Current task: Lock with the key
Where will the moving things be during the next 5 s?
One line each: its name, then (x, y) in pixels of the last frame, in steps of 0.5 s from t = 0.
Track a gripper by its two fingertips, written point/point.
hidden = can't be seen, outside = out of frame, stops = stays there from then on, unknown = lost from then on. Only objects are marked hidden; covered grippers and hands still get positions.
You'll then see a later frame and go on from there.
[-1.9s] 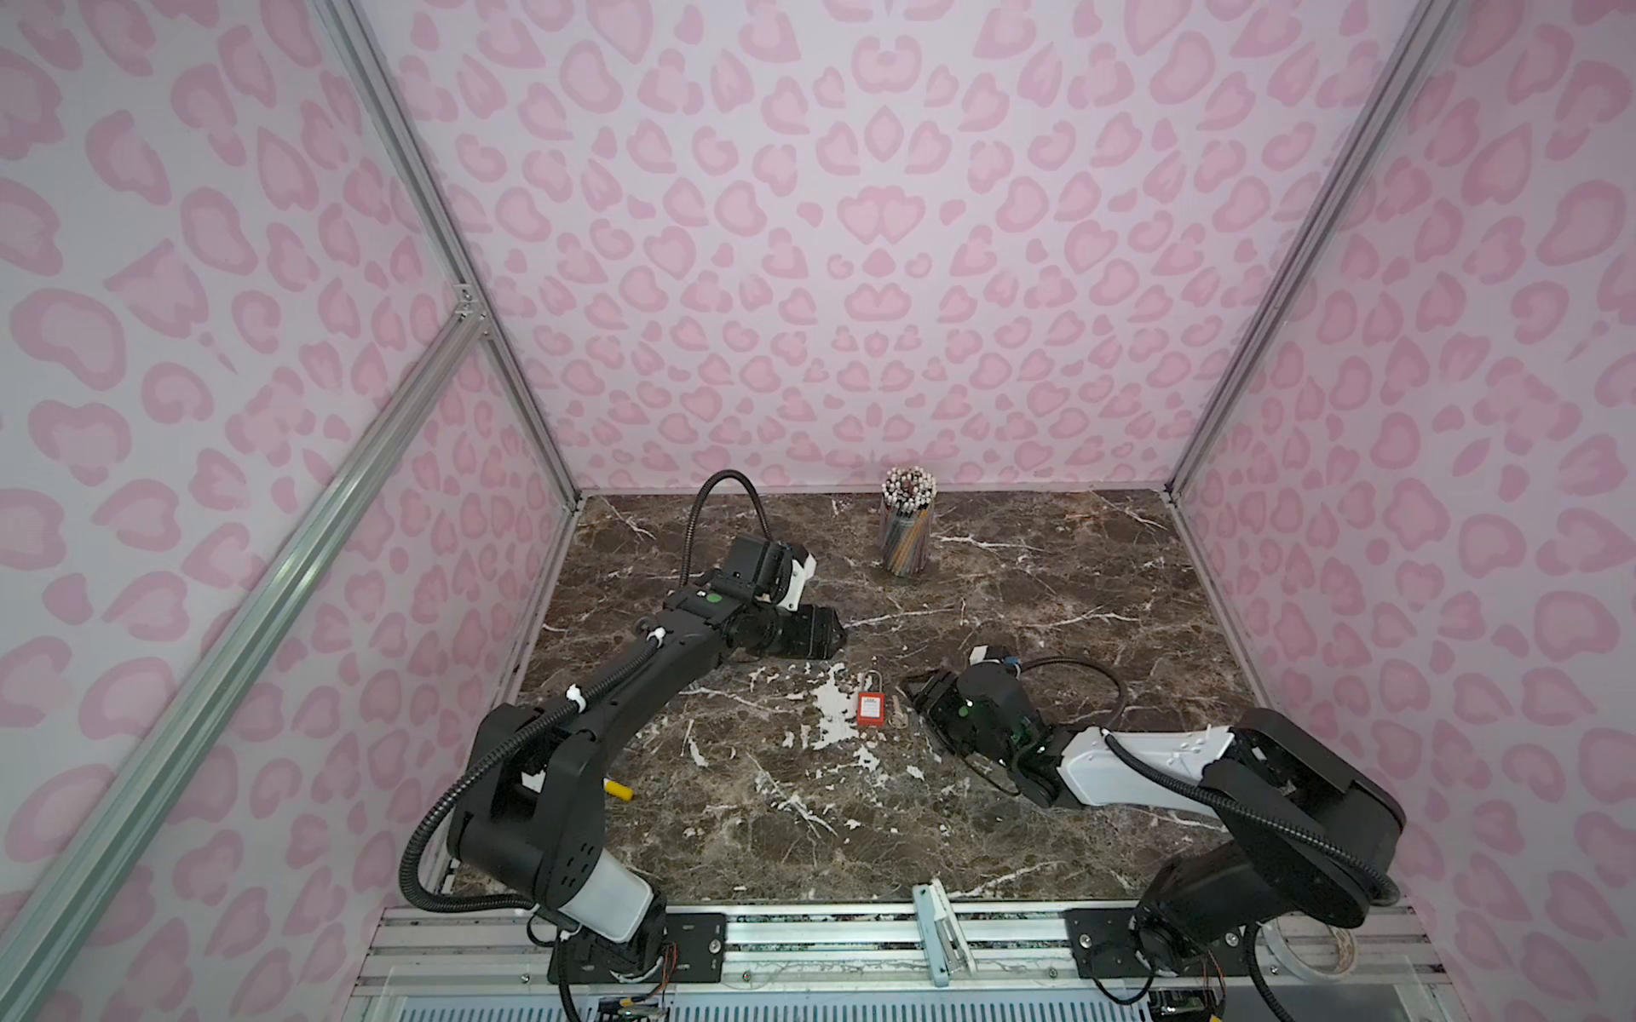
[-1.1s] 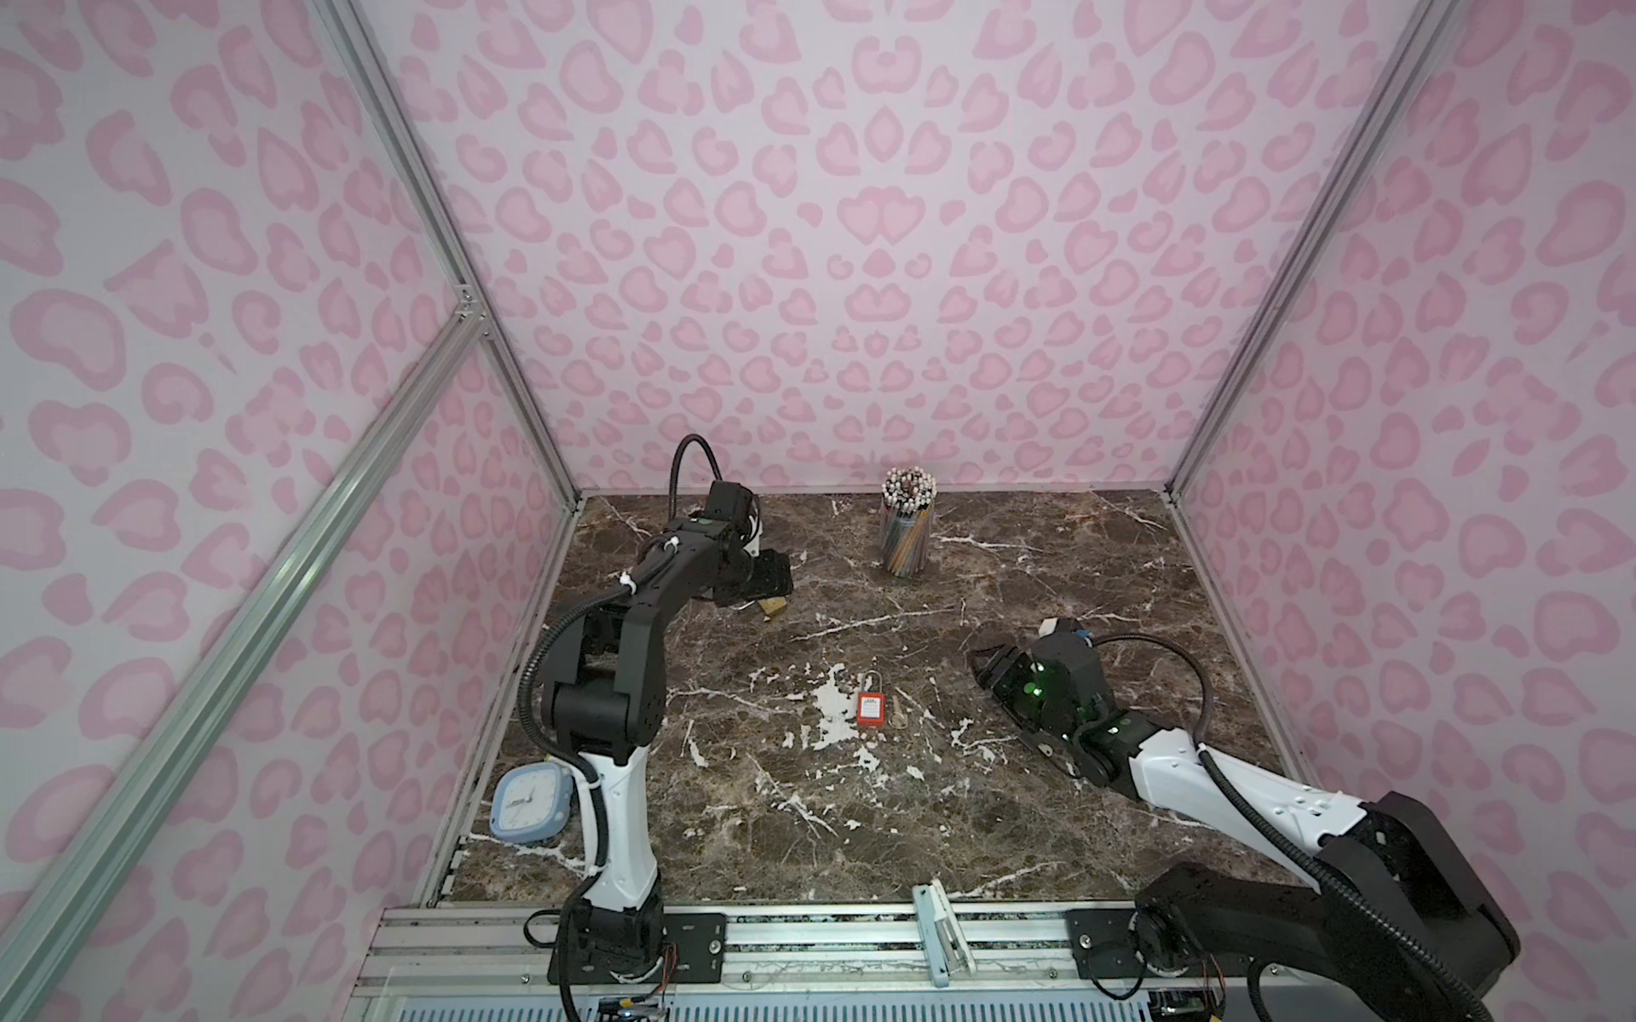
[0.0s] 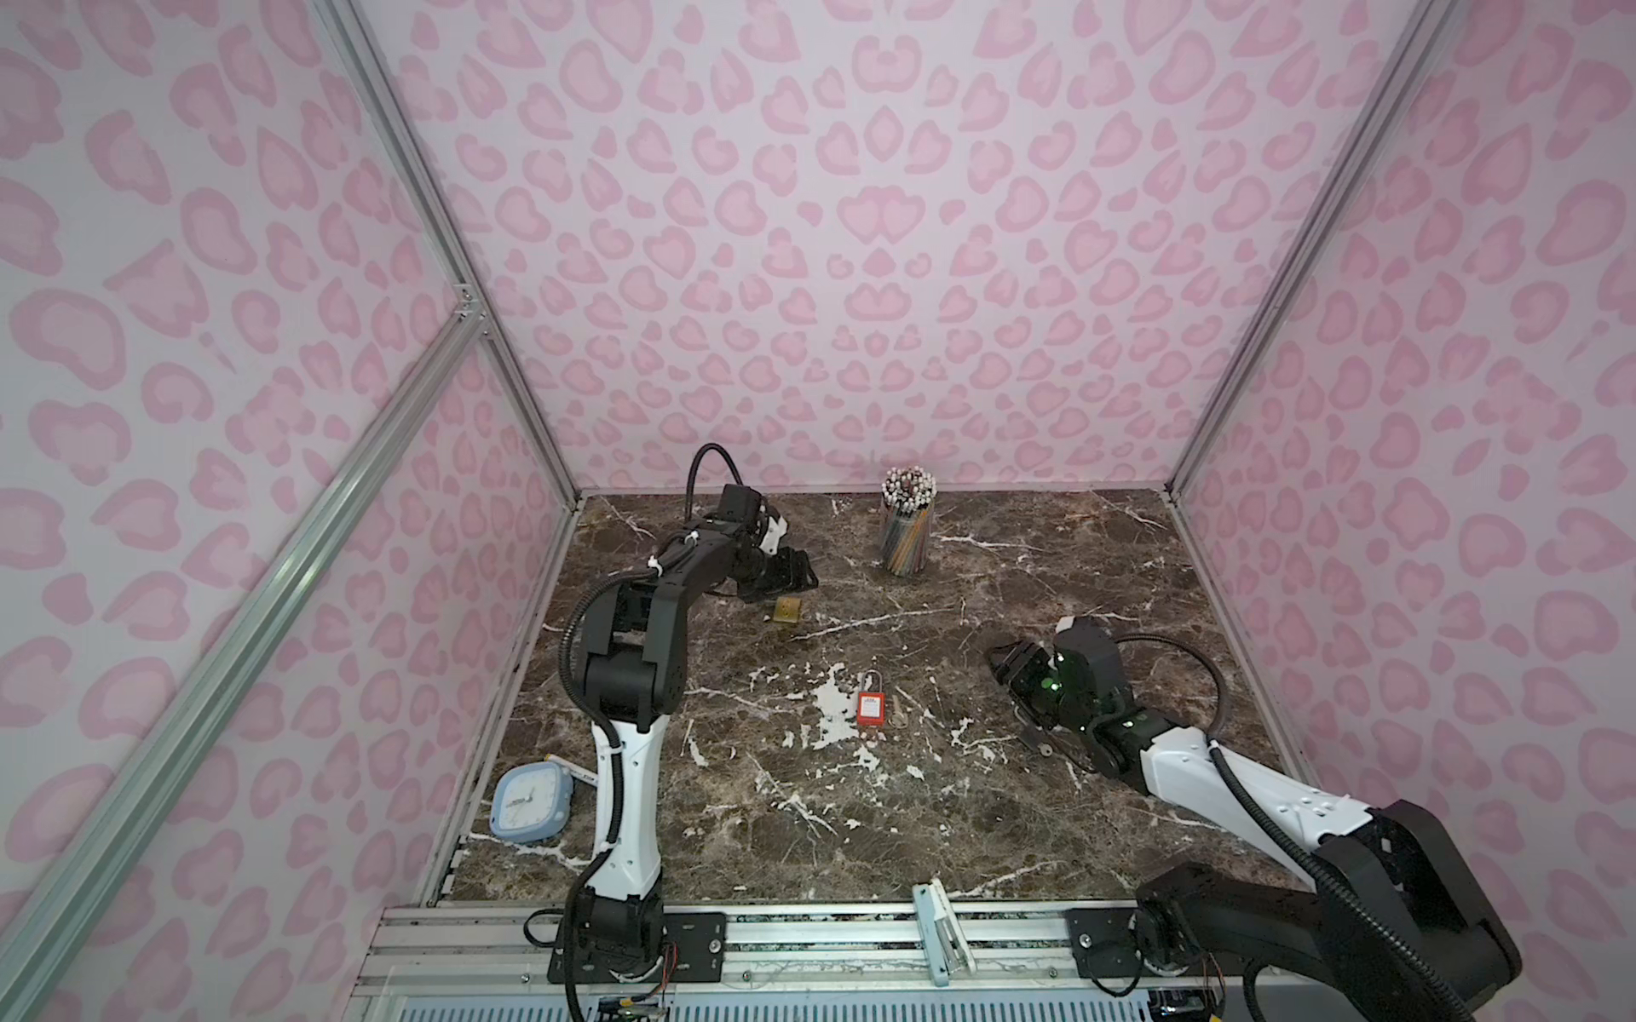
brass padlock: (785, 608) (791, 623) (792, 629) hidden hidden hidden hidden hidden (769, 585) (760, 593) (752, 595)
robot's left gripper: (783, 594)/(819, 585) (799, 600)/(835, 592) (735, 589)/(768, 569) (716, 632)/(745, 605) (718, 640)/(746, 612) (719, 642)/(748, 614) (721, 646)/(749, 619) (728, 614)/(753, 585) (740, 595)/(758, 571) stops
robot's right gripper: (987, 654)/(1008, 678) (943, 636)/(972, 643) (833, 633)/(862, 617) (793, 642)/(821, 618) (798, 651)/(820, 628) (788, 647)/(810, 624) (789, 641)/(805, 624) (793, 624)/(810, 608) (767, 597)/(785, 582) (745, 603)/(761, 585) (742, 613)/(770, 579)

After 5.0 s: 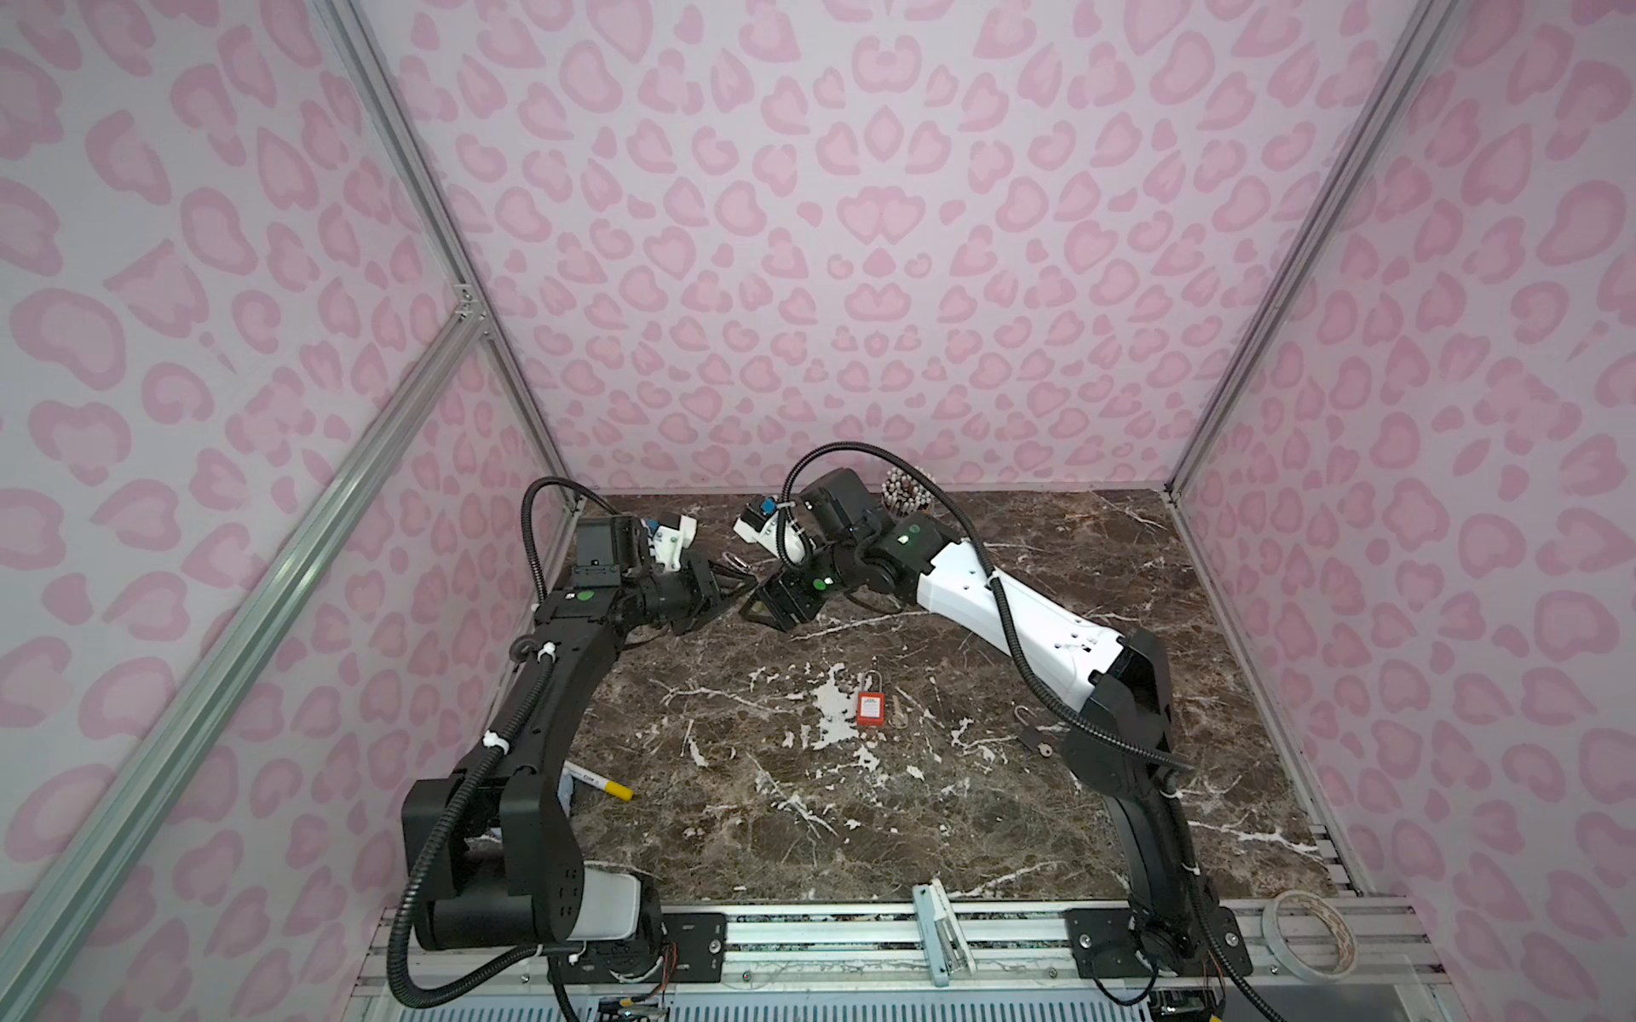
brass padlock: (752, 595) (739, 501) (749, 439) (750, 439) (751, 439) (752, 445) (752, 447) (783, 460) (845, 515) (857, 560) (858, 559)
small silver key: hidden (764, 519) (780, 457) (781, 458) (782, 460) (782, 466) (782, 468) (818, 477) (881, 528) (895, 568) (897, 563)
robot's left gripper: (750, 587)/(755, 582) (737, 501)/(741, 497) (749, 437)/(751, 435) (756, 436)/(757, 434) (751, 433)/(751, 431) (755, 444)/(756, 442) (755, 448)/(756, 445) (753, 453)/(756, 444) (757, 463)/(762, 454) (809, 502)/(814, 494) (832, 528)/(838, 518)
robot's right gripper: (744, 612)/(772, 579) (792, 523)/(817, 514) (791, 460)/(793, 465) (782, 449)/(780, 451) (773, 442)/(772, 445) (769, 448)/(770, 451) (761, 453)/(761, 455) (783, 462)/(783, 464) (867, 505)/(870, 504) (874, 568)/(878, 566) (867, 565)/(870, 562)

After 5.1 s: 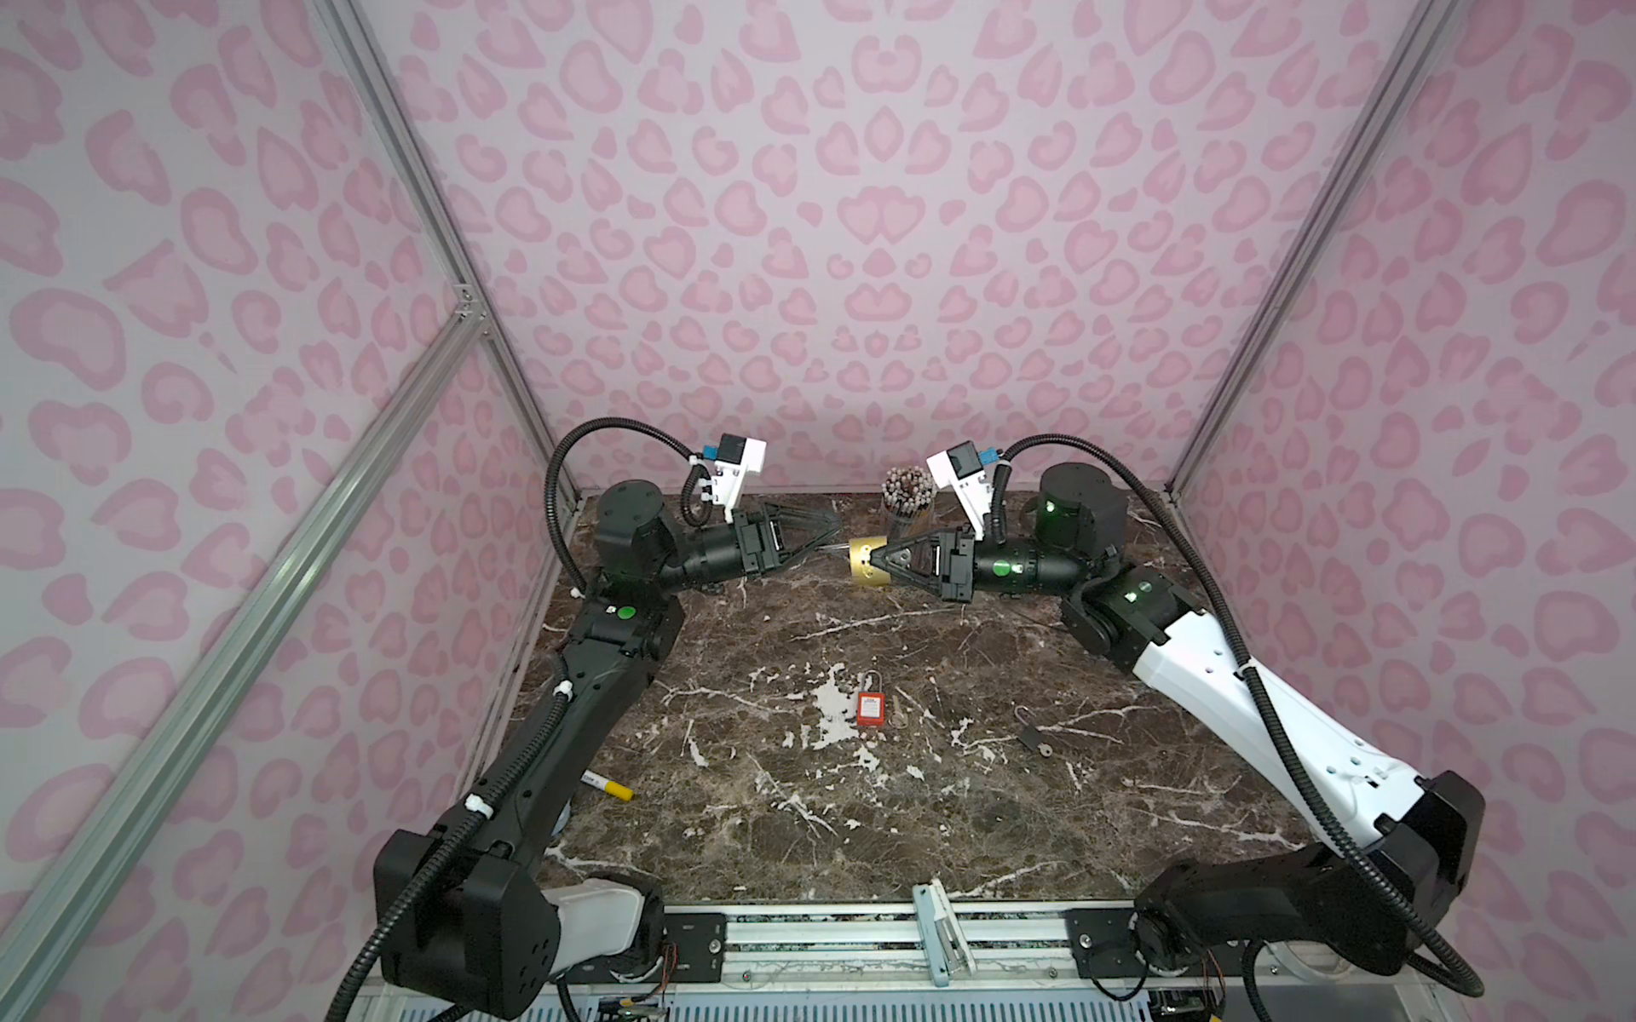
brass padlock: (859, 557) (873, 529) (884, 531) (877, 524) (882, 511) (878, 509) (874, 508) (866, 497) stops
small silver key: (897, 560) (912, 532) (923, 534) (915, 526) (923, 514) (919, 510) (915, 508) (906, 497) stops
robot's left gripper: (832, 530)/(839, 521) (833, 532)/(838, 525) (830, 503)/(838, 495) (841, 506)/(847, 500) (842, 506)/(846, 503) (844, 506)/(845, 505) (842, 505)/(842, 505) (835, 497)/(836, 498) (833, 493)/(833, 493) stops
robot's right gripper: (873, 556)/(875, 554) (890, 520)/(891, 519) (898, 528)/(898, 527) (892, 519)/(892, 519) (899, 507)/(899, 506) (895, 503)/(895, 503) (892, 501)/(891, 501) (881, 493)/(879, 492) (871, 485)/(868, 484) (872, 481)/(870, 481) (859, 475)/(857, 474)

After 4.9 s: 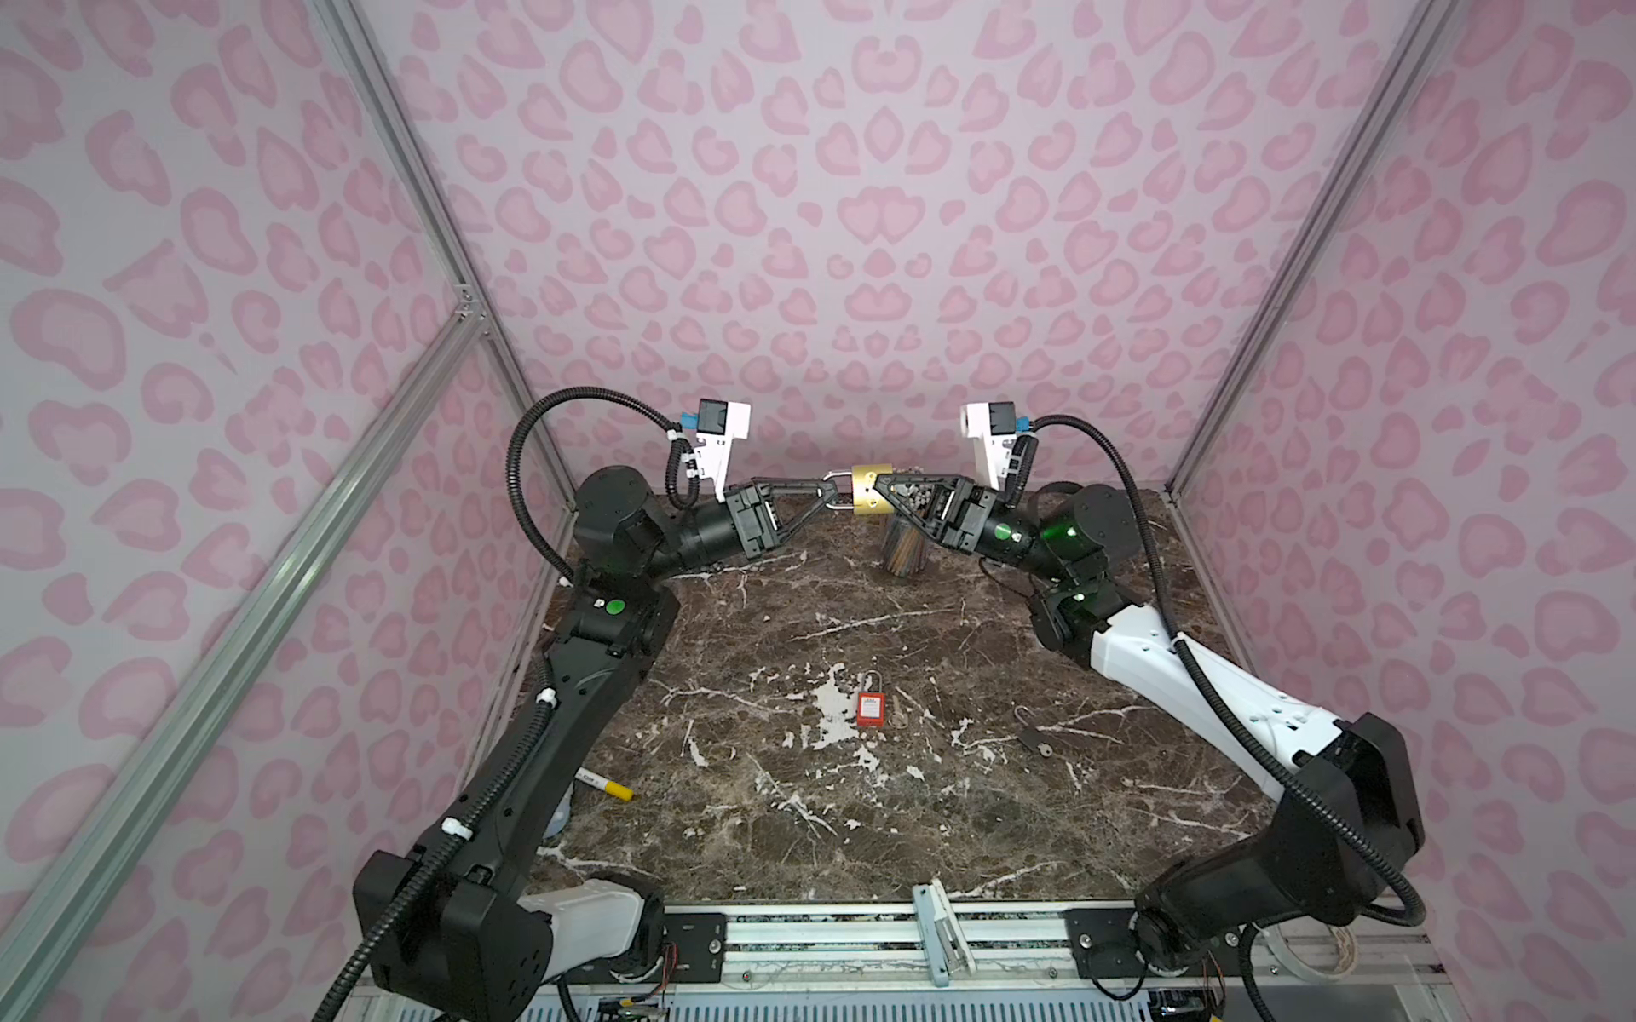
brass padlock: (862, 488) (867, 508) (864, 517) (860, 521) (861, 521) (862, 519) (862, 517) (863, 518) (864, 519) (892, 595) (920, 679)
small silver key: (900, 491) (905, 511) (903, 520) (898, 523) (899, 524) (900, 523) (900, 521) (908, 523) (943, 526) (994, 552) (1038, 616)
robot's left gripper: (841, 493)/(842, 493) (834, 500)/(834, 501) (830, 512)/(835, 513) (835, 521)/(840, 522) (838, 519)/(839, 519) (838, 512)/(839, 512) (838, 512)/(839, 512) (839, 513)/(840, 513) (838, 512)/(839, 512) (874, 589)/(876, 589) (910, 667)/(913, 668)
robot's right gripper: (871, 486)/(869, 486) (882, 500)/(881, 499) (878, 513)/(876, 513) (875, 509)/(874, 510) (876, 512)/(871, 514) (902, 508)/(898, 510) (903, 512)/(903, 512) (920, 515)/(920, 515) (959, 520)/(959, 520) (1009, 557)/(1009, 557) (1046, 618)/(1046, 619)

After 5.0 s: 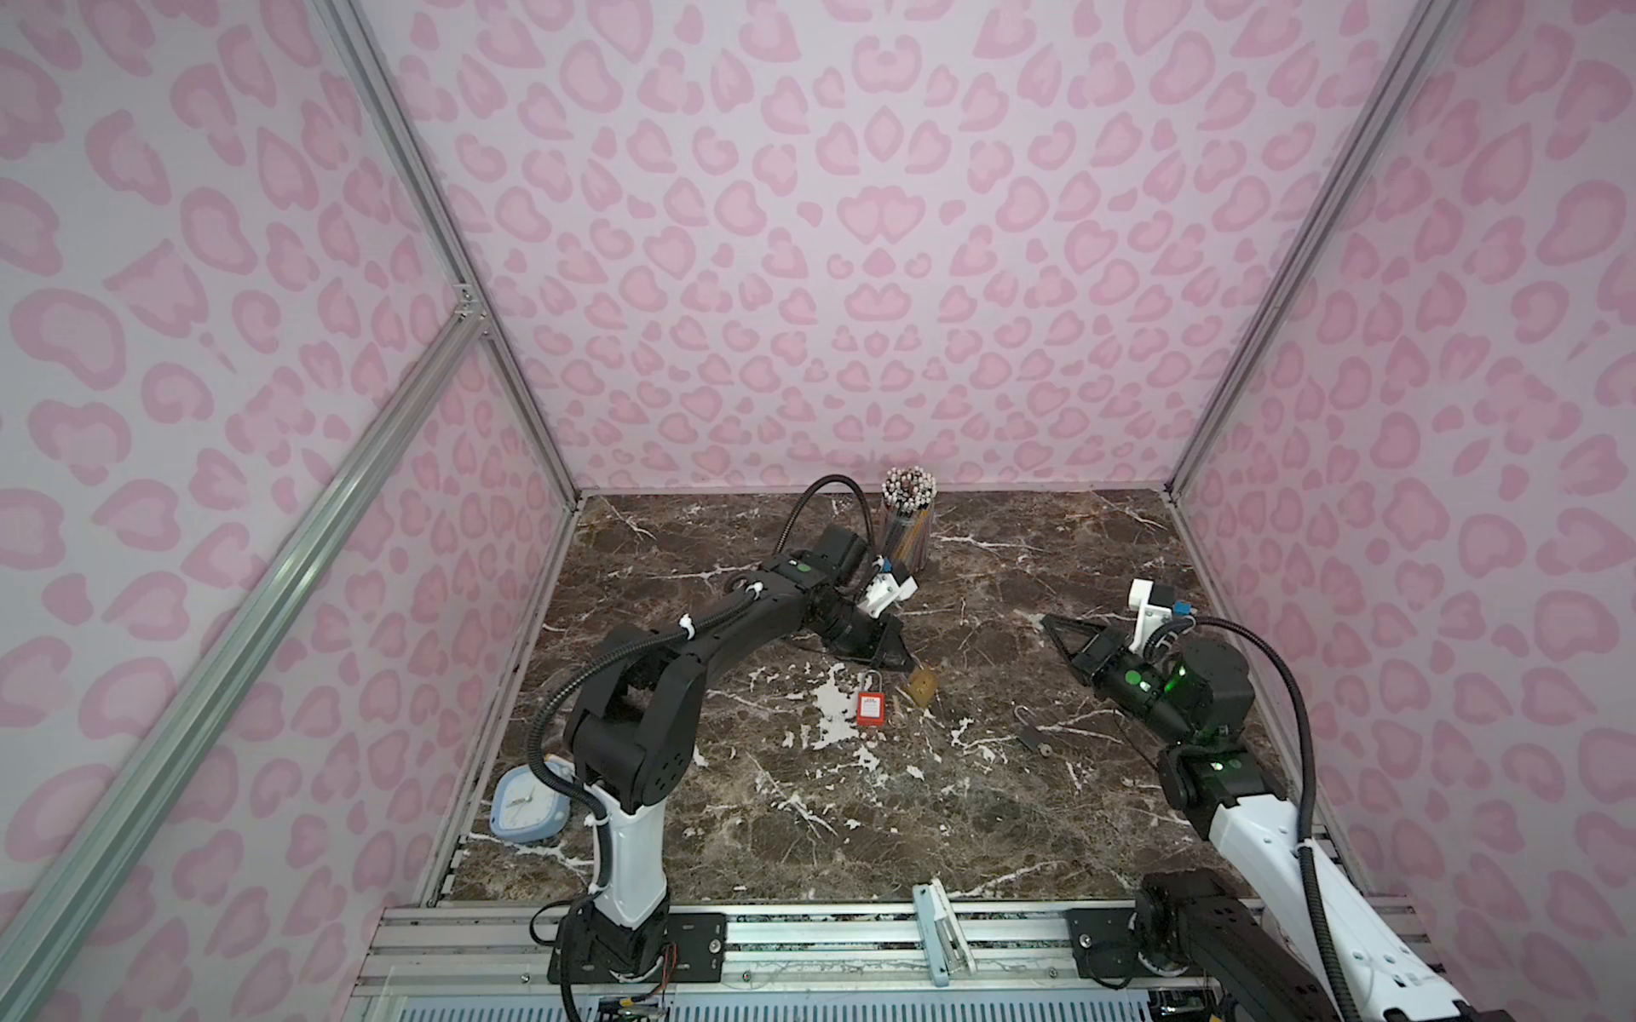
brass padlock: (920, 680) (936, 713) stops
small silver key: (1038, 616) (1035, 677) (1019, 701) (1007, 715) (1002, 718) (997, 718) hidden hidden hidden hidden hidden
robot's left gripper: (910, 667)/(913, 668) (928, 697)/(930, 698) (931, 701)/(933, 702) (928, 703)/(931, 704) (926, 701)/(930, 702) (919, 690)/(934, 694) (917, 672)/(941, 680) (910, 665)/(937, 675) (908, 663)/(935, 673) (905, 667)/(933, 676) (909, 682)/(937, 691)
robot's right gripper: (1046, 618)/(1046, 619) (1049, 678)/(1049, 678) (1032, 703)/(1032, 704) (1013, 717)/(1014, 718) (1007, 721)/(1008, 721) (1001, 721)/(1001, 722) (998, 726)/(999, 727) (987, 731)/(987, 732) (992, 733)/(997, 741) (1007, 725)/(1018, 744) (1005, 733)/(1017, 752)

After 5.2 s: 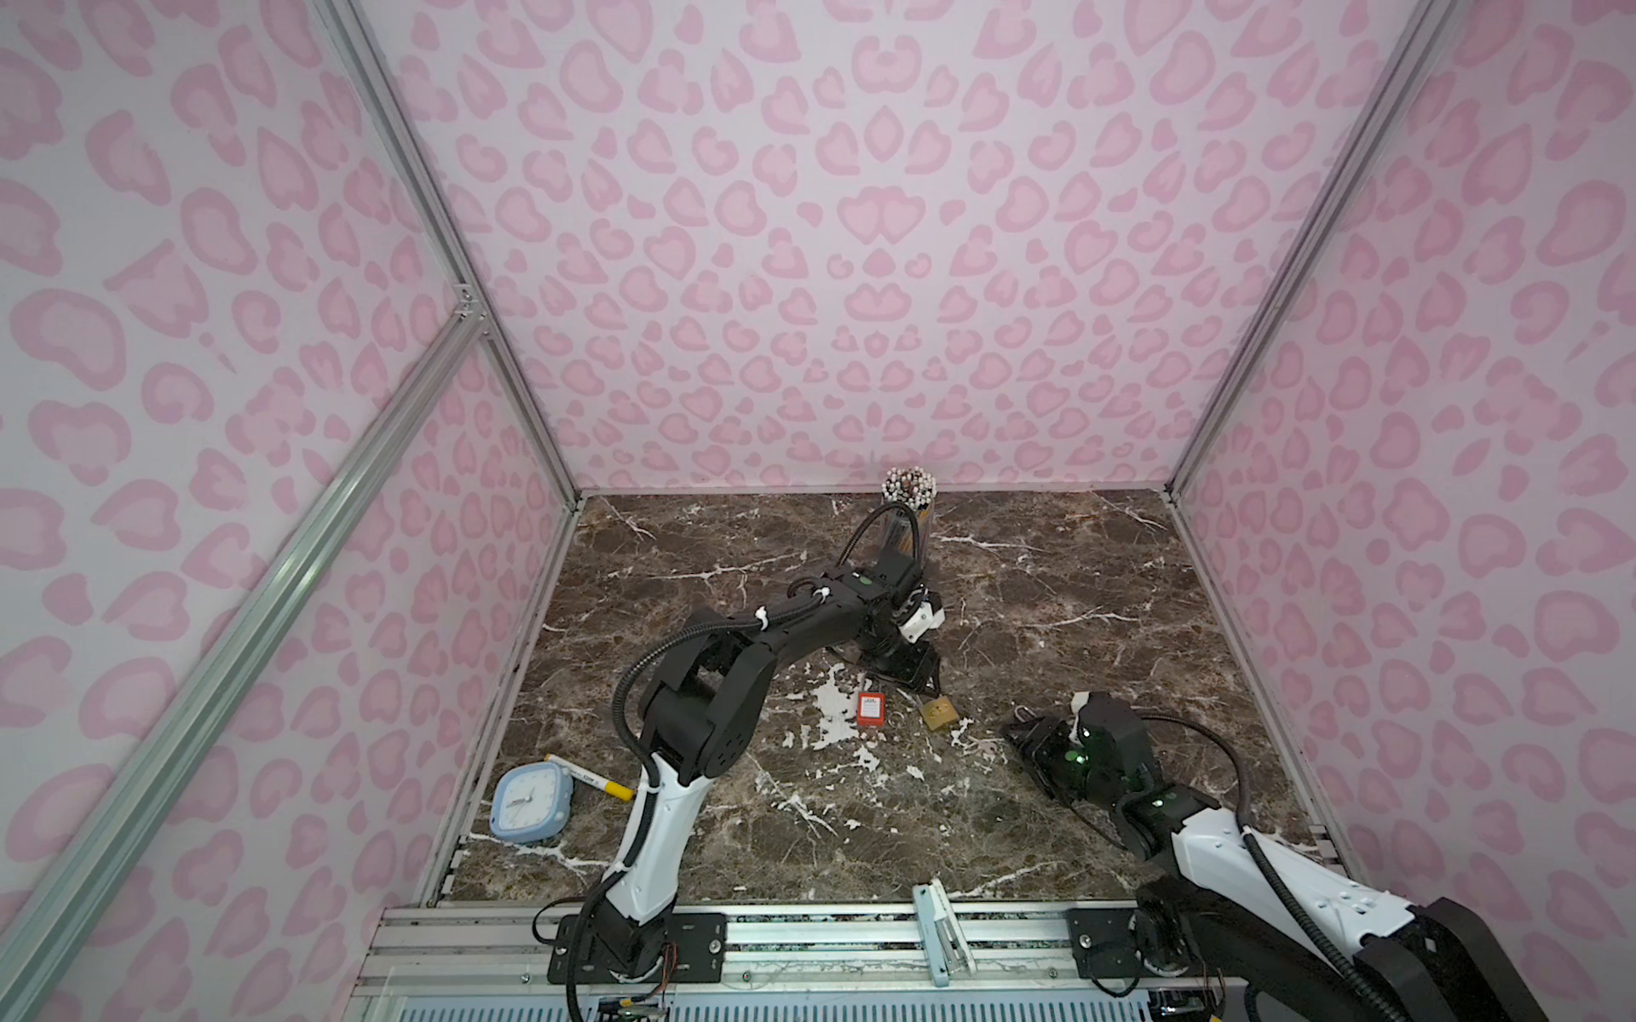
robot's left gripper: (910, 686)/(939, 695) (920, 688)/(948, 697) (924, 682)/(952, 691) (920, 652)/(950, 662) (915, 650)/(945, 660) (898, 652)/(929, 662) (889, 658)/(920, 668) stops
robot's right gripper: (1003, 730)/(1015, 750) (1002, 729)/(1014, 748) (997, 733)/(1009, 753) (985, 724)/(998, 744) (993, 703)/(1005, 718) (968, 734)/(991, 736) (975, 743)/(998, 742) (980, 748)/(999, 746) (981, 724)/(991, 724) (964, 712)/(981, 713) (1008, 705)/(1030, 710)

